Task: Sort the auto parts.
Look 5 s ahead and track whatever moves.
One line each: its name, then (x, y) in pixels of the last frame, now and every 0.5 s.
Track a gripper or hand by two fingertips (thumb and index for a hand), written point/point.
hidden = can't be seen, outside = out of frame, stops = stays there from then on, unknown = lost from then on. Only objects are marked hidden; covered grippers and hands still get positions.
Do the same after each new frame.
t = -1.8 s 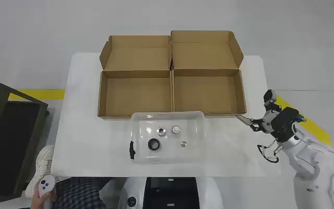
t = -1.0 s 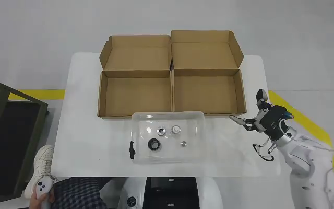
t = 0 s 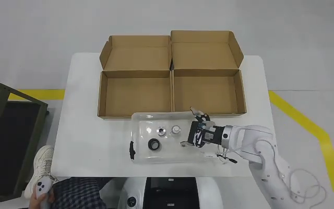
small white bottle: (176, 130) (176, 130) (176, 130) (175, 133) (174, 134) (179, 121) (197, 110) (210, 100) (200, 95) (187, 90) (187, 89)
human hand: (46, 195)/(35, 188) (46, 195)/(35, 188) (45, 195)/(35, 188) (45, 201)/(35, 193) (44, 208)/(35, 199) stops
robot's right gripper: (181, 146)/(189, 110) (174, 152)/(178, 116) (172, 141)/(174, 122) (171, 137)/(172, 127) (169, 143)/(170, 131) (177, 128)/(180, 113) (202, 114)/(206, 97) (211, 108)/(216, 91) (196, 102)/(200, 88) (184, 91)/(189, 81) (182, 90)/(187, 83)

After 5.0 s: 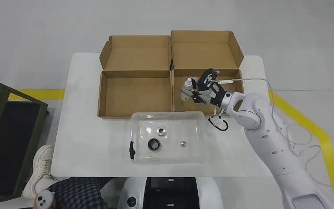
small white bottle: (187, 89) (184, 91) (184, 98) stops
small brush with pale bristles: (184, 144) (184, 144) (184, 144) (184, 144) (184, 144) (184, 144) hidden hidden hidden hidden (176, 136)
robot's right gripper: (182, 90)/(187, 83) (179, 91)/(185, 85) (175, 99)/(186, 85) (177, 107)/(196, 79) (177, 129)/(191, 95) (180, 147)/(188, 112) (183, 155)/(188, 121) (182, 155)/(185, 126) (182, 150)/(183, 133) (182, 145)/(182, 140) (177, 141)/(177, 136)

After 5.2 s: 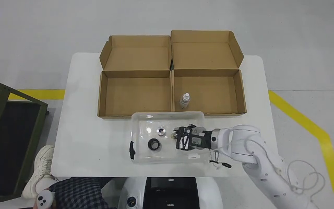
small brush with pale bristles: (176, 136) (178, 122) (198, 115) (213, 110) (217, 107) (206, 111) (206, 97) (210, 92) (206, 97) (203, 99) (202, 99)
robot's right gripper: (174, 138)/(175, 133) (176, 126)/(177, 120) (193, 119)/(194, 112) (209, 113)/(211, 105) (213, 111)/(215, 103) (199, 113)/(201, 106) (203, 98)/(205, 94) (204, 93)/(207, 89) (202, 98)/(204, 94) (198, 98)/(200, 95) (196, 100)/(200, 96)

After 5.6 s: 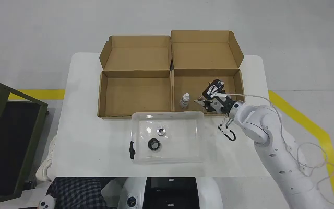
silver metal cylinder: (161, 131) (161, 131) (161, 131) (161, 131) (161, 131) (161, 131) hidden hidden (160, 128) (170, 117) (189, 106)
robot's right gripper: (193, 103)/(209, 86) (191, 125)/(206, 92) (175, 150)/(181, 115) (166, 154)/(169, 121) (164, 146)/(167, 121) (163, 140)/(166, 119) (159, 139)/(161, 123) (157, 134)/(158, 126) (155, 136)/(155, 126) (166, 122)/(167, 110) (190, 109)/(192, 97)

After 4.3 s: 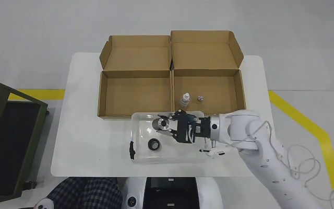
silver metal cylinder: (161, 124) (184, 108) (195, 103) (189, 105) (174, 101) (163, 97) hidden hidden hidden hidden hidden
robot's right gripper: (157, 130)/(158, 119) (181, 114)/(183, 102) (193, 109)/(195, 97) (185, 110)/(187, 99) (166, 110)/(168, 100) (157, 100)/(160, 92) (154, 100)/(158, 93) (155, 100)/(159, 93) (156, 101)/(160, 94) (153, 102)/(160, 90) (146, 121)/(156, 93)

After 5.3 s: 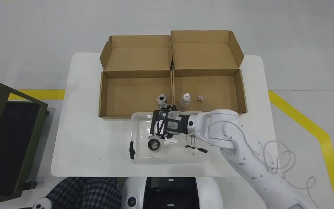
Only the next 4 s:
black hollow metal sleeve: (154, 144) (154, 144) (154, 144) hidden hidden (150, 143) (152, 139) (163, 129) (178, 117)
robot's right gripper: (149, 141)/(156, 102) (156, 153)/(161, 114) (159, 155)/(163, 120) (157, 158)/(159, 124) (153, 157)/(154, 128) (149, 151)/(149, 137) (150, 149)/(150, 133) (159, 142)/(159, 124) (175, 125)/(178, 105)

